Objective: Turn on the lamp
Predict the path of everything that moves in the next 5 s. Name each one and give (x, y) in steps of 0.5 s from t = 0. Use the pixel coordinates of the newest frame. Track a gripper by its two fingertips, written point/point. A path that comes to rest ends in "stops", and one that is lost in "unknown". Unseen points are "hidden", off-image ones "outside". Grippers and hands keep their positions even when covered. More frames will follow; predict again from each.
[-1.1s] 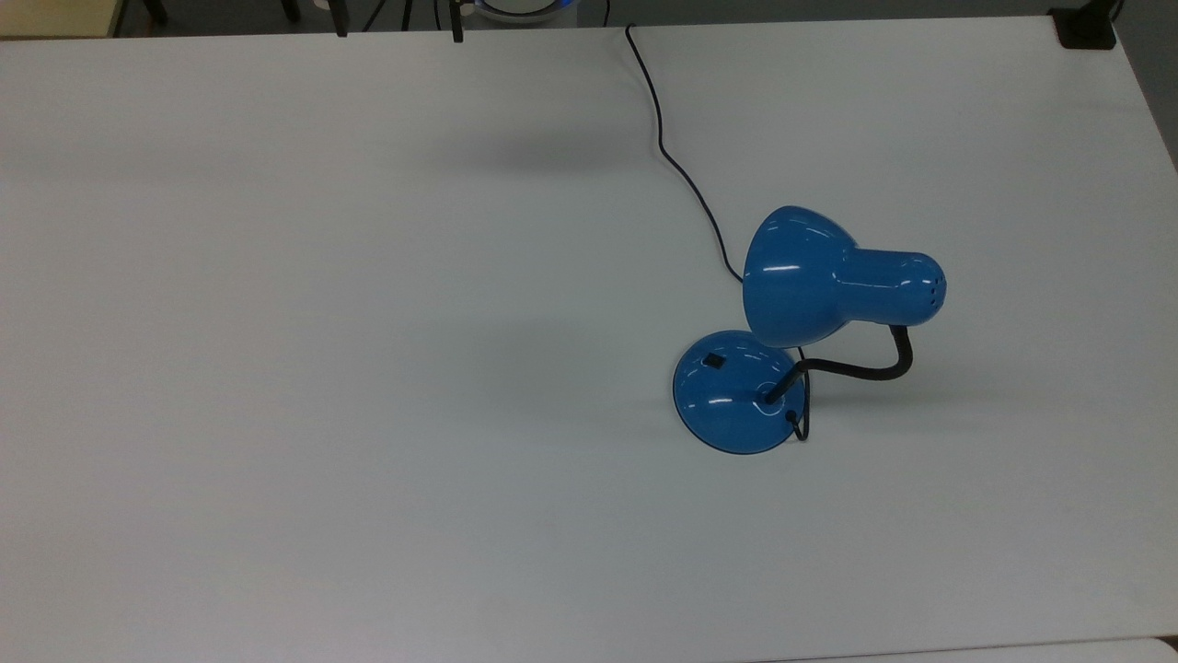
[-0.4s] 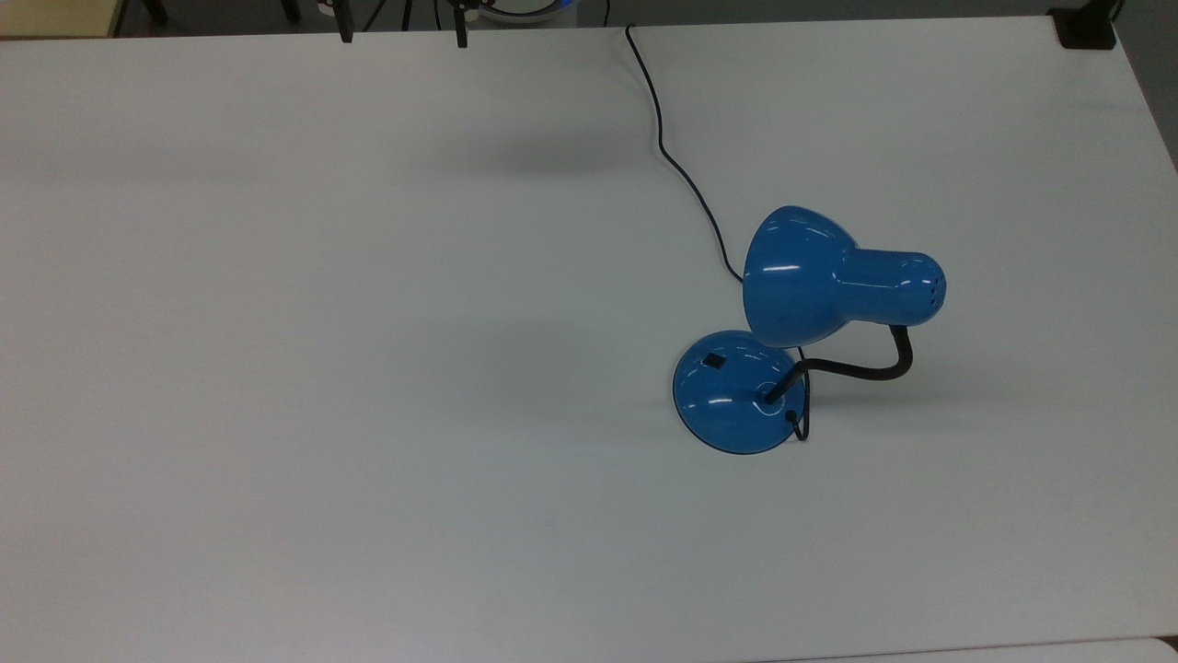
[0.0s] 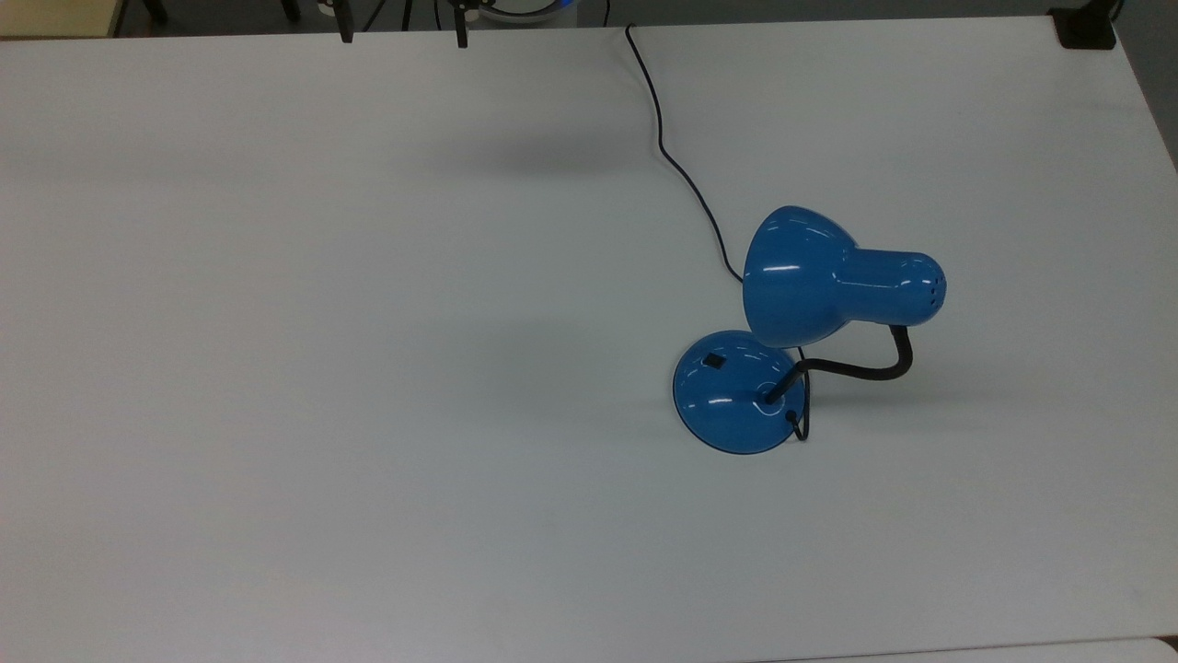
gripper: (354, 36)/(457, 41) (359, 51)/(461, 44) (445, 133)/(531, 110) (586, 229)/(602, 226) (669, 318)/(669, 318) (710, 352)/(710, 352) (712, 360)/(713, 360) (722, 365)/(723, 365) stops

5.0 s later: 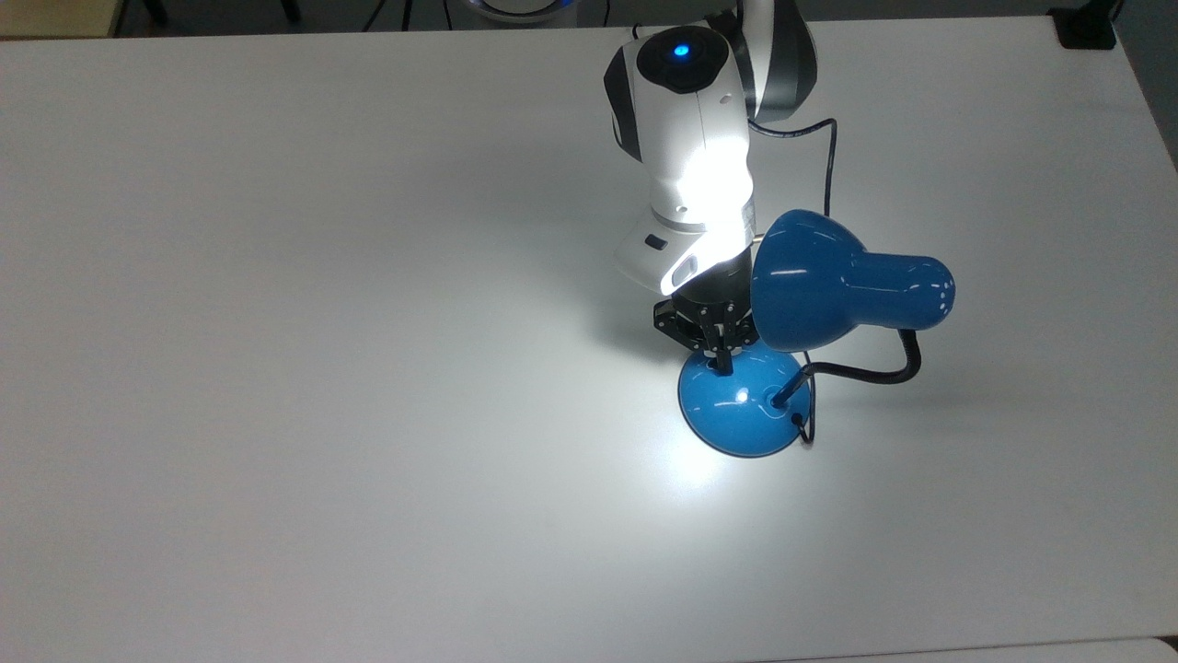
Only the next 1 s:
gripper: (727, 369)/(728, 369) (709, 322)/(712, 321) (557, 166)/(624, 166)

